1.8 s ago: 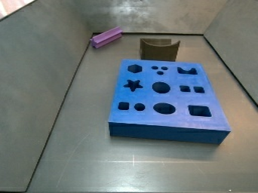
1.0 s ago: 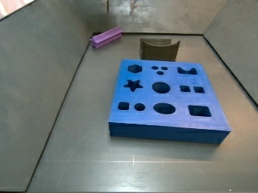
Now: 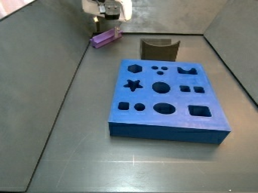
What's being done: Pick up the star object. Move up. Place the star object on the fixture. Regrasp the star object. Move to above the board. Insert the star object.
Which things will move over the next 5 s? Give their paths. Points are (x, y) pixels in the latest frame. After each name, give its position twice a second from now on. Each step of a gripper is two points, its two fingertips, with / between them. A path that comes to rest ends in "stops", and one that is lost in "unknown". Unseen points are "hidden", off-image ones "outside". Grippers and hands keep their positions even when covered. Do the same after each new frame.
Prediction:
purple star peg: (106, 37) (105, 37) (104, 37) (104, 37) (104, 33) (103, 24) (103, 15) (101, 4) hidden (112, 1) (127, 5)
gripper: (116, 37)/(99, 32) (115, 41)/(100, 36) (111, 41)/(105, 39) (111, 41)/(104, 39) (112, 38)/(105, 36) (111, 28)/(104, 27) (111, 19)/(104, 18) (110, 8)/(103, 7) outside (123, 1)/(112, 1) (136, 7)/(124, 7)

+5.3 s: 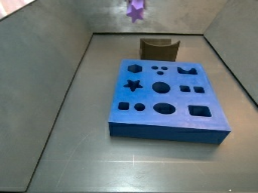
purple star peg: (136, 8) (150, 4) (161, 1) (163, 8) (164, 17) (164, 27) (163, 34) (162, 38) stops
gripper: (144, 9)/(132, 10) (156, 6)/(144, 8) (167, 5)/(154, 7) (171, 5)/(158, 6) (170, 12)/(157, 13) (167, 34)/(156, 34) (171, 47)/(151, 46) (176, 34)/(152, 34) (180, 16)/(154, 15) outside outside

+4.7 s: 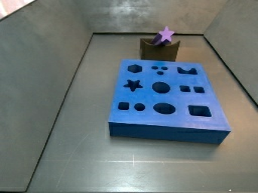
purple star peg: (162, 38) (162, 38) (162, 38) (162, 38) (162, 38) (162, 38) (162, 38) (162, 38) (162, 38) (163, 37) (169, 16)
gripper: outside outside outside outside outside outside outside (180, 16)/(152, 16) (177, 34)/(151, 35) (171, 34)/(160, 34) (177, 15)/(165, 15)

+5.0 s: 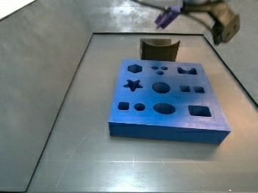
purple star peg: (169, 16) (169, 2) hidden hidden (132, 3) (130, 5) (129, 11) (132, 28) (136, 44) (139, 55) (139, 62)
gripper: (177, 15)/(165, 15) outside outside outside outside outside outside (146, 4)/(124, 1) (150, 28)/(131, 23) (150, 41)/(134, 36) (145, 42)/(130, 37)

